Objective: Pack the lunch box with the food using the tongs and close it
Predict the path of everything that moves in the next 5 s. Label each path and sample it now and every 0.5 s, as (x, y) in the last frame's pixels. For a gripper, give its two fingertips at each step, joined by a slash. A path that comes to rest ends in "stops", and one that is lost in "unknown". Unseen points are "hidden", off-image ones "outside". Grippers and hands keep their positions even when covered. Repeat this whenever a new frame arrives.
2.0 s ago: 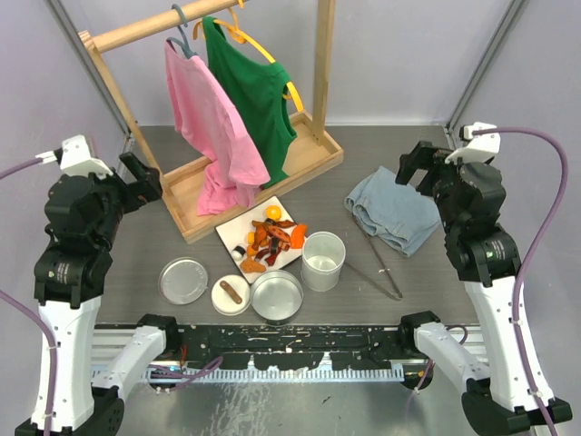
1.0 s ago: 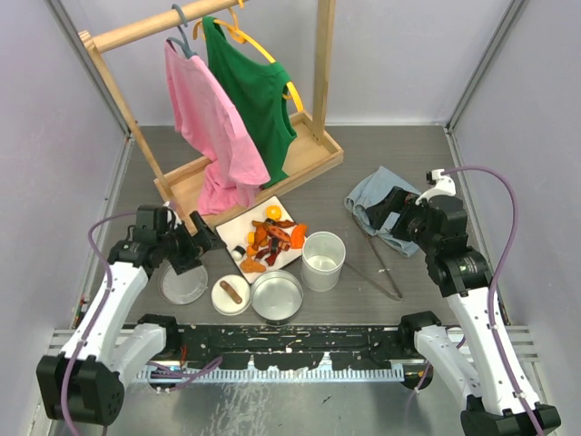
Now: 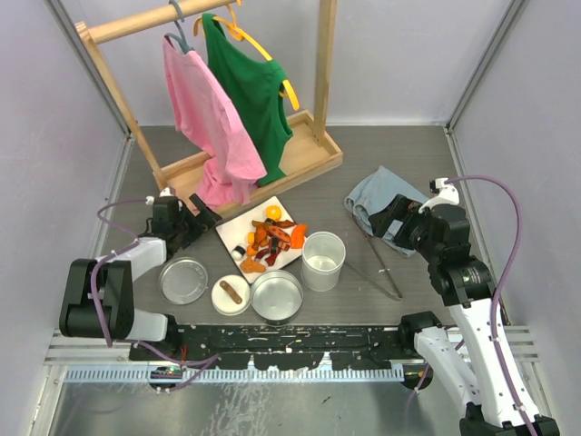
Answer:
wooden clothes rack with shirts: (226, 115) (225, 108) (227, 100) (228, 98) stops
robot's left gripper: (198, 234)/(218, 217) (184, 218)/(202, 199) (177, 203)/(191, 183) (174, 195)/(185, 174) (169, 204)/(179, 182) (172, 191)/(180, 170) (167, 204)/(175, 182) (169, 222)/(182, 198) (190, 251)/(207, 229) (190, 260)/(208, 239) (202, 251)/(217, 235)
robot's right gripper: (371, 217)/(401, 226) (373, 219)/(402, 228) (369, 221)/(398, 229) (367, 222)/(396, 230) (368, 224)/(398, 231) (370, 227)/(400, 234) (371, 227)/(401, 234) (361, 226)/(388, 231) (353, 224)/(379, 230) (355, 225)/(379, 233) (350, 229)/(371, 239)

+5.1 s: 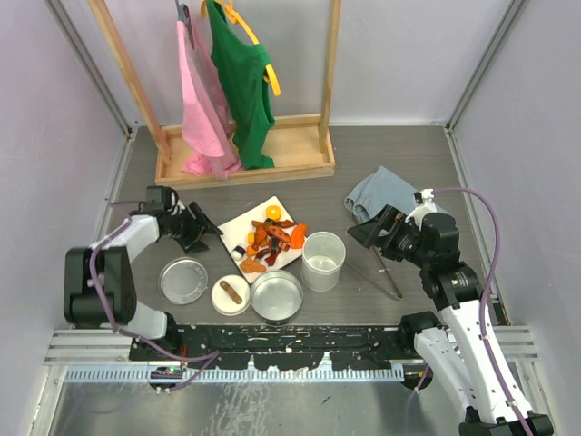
white square plate of food: (262, 239) (262, 239) (264, 233) (255, 226) (247, 221) stops
folded blue cloth: (393, 210) (393, 210) (393, 210) (393, 210) (393, 207) (393, 199) (392, 191) (393, 177) stops
orange salmon-like food piece: (299, 236) (299, 236) (300, 231) (290, 224) (281, 216) (281, 216) (281, 216) (281, 216) (281, 216) hidden hidden
robot's left gripper: (209, 247)/(221, 233) (222, 233)/(224, 229) (226, 224)/(227, 223) (211, 219)/(212, 217) (198, 223)/(205, 213) (192, 236)/(206, 218) (206, 248)/(221, 234) (234, 265)/(253, 259) (288, 271)/(311, 271) (298, 269)/(322, 267) (308, 256)/(332, 252)
robot's right gripper: (350, 229)/(371, 239) (353, 230)/(374, 241) (355, 232)/(378, 242) (356, 234)/(380, 245) (356, 236)/(381, 247) (369, 221)/(396, 236) (381, 195)/(404, 211) (390, 161)/(415, 175) (375, 219)/(399, 235) (373, 243)/(396, 262) (374, 251)/(398, 272)

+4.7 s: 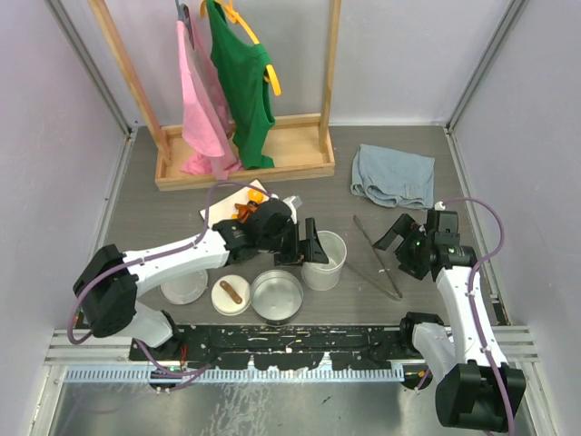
tall white cylindrical lunch box: (323, 261) (326, 258) (328, 257) (337, 248) (346, 235) (348, 225) (351, 215) (352, 211) stops
metal tongs: (371, 263) (373, 262) (381, 258) (395, 257) (402, 258) (402, 259) (401, 259) (392, 264) (392, 265) (388, 263) (385, 261)
robot's left gripper: (304, 264)/(327, 260) (307, 252)/(331, 249) (309, 248)/(332, 246) (324, 232)/(344, 231) (340, 205)/(357, 205) (334, 187)/(359, 187) (321, 196)/(348, 198) (282, 216)/(309, 219) (253, 236)/(281, 239) (238, 242)/(267, 249) (224, 245)/(254, 253)
robot's right gripper: (376, 245)/(399, 266) (372, 259)/(396, 278) (389, 257)/(407, 269) (406, 264)/(419, 284) (416, 258)/(433, 284) (408, 246)/(434, 269) (392, 261)/(422, 276) (370, 273)/(398, 290) (373, 264)/(405, 278) (373, 280)/(404, 292) (362, 280)/(394, 291)

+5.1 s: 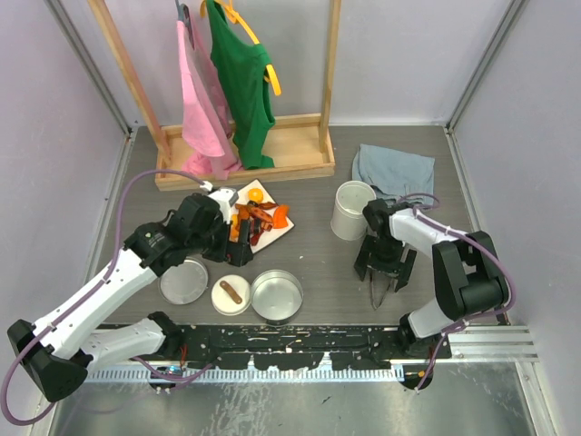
metal tongs: (385, 261) (388, 258) (388, 257) (388, 255) (389, 255) (391, 252) (395, 244) (412, 219) (406, 207) (361, 221) (317, 236)
robot's left gripper: (221, 247)/(252, 255) (218, 251)/(248, 259) (217, 252)/(248, 259) (217, 252)/(248, 260) (217, 253)/(248, 260) (217, 253)/(248, 260) (215, 255)/(246, 261) (215, 255)/(246, 261) (209, 250)/(241, 254) (171, 243)/(205, 234) (154, 244)/(187, 231)
robot's right gripper: (365, 279)/(396, 290) (366, 272)/(396, 284) (367, 272)/(396, 282) (368, 272)/(398, 279) (372, 267)/(402, 275) (371, 267)/(399, 275) (377, 254)/(400, 264) (396, 232)/(419, 245) (392, 204)/(416, 214) (365, 212)/(387, 213) (315, 243)/(336, 235)

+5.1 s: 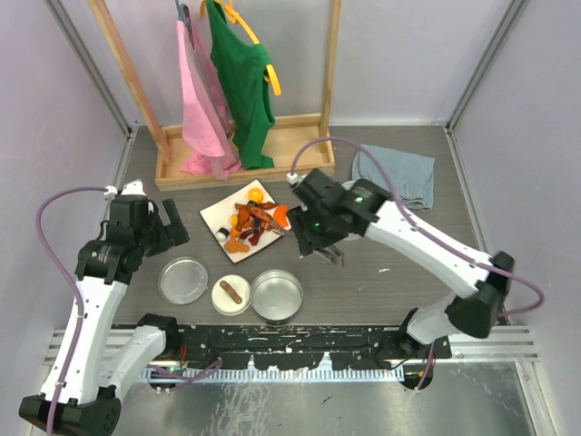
metal tongs: (304, 240) (295, 235) (287, 231) (286, 230) (288, 229) (290, 229) (290, 225) (291, 225) (292, 226) (293, 228) (291, 231)
robot's left gripper: (151, 244)/(185, 231) (149, 253)/(183, 243) (148, 249)/(183, 238) (152, 257)/(185, 244) stops
robot's right gripper: (303, 250)/(324, 241) (290, 244)/(310, 237) (290, 241)/(309, 236) (289, 243)/(306, 238) (290, 240)/(306, 236) (290, 240)/(303, 237) (290, 241)/(306, 235) (291, 238)/(304, 235) (291, 236)/(302, 233) (291, 240)/(301, 237) (289, 244)/(299, 241)

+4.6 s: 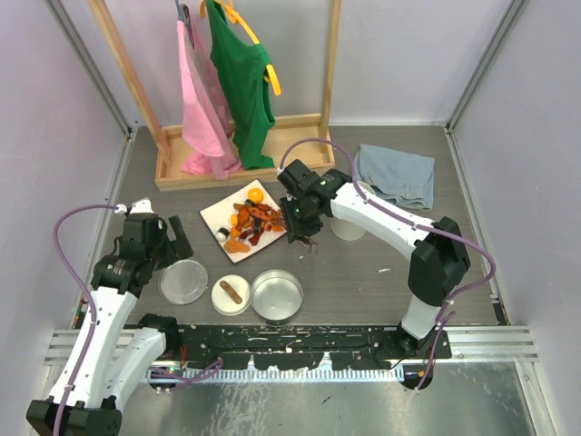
metal tongs: (291, 229) (291, 232) (289, 233) (289, 233) (295, 226) (337, 222) (365, 220) (365, 223) (364, 221) (355, 217) (326, 229)
orange salmon-like food piece: (278, 219) (275, 222) (274, 223) (274, 223) (276, 213) (319, 198) (349, 191) (351, 197) (350, 200) hidden hidden
robot's right gripper: (290, 241)/(299, 239) (288, 244)/(300, 241) (287, 246)/(300, 242) (288, 246)/(298, 243) (291, 237)/(301, 234) (341, 215)/(352, 214) (361, 225)/(373, 224) (358, 231)/(370, 230) (357, 227)/(372, 226) (347, 223)/(361, 222) (321, 231)/(334, 229)

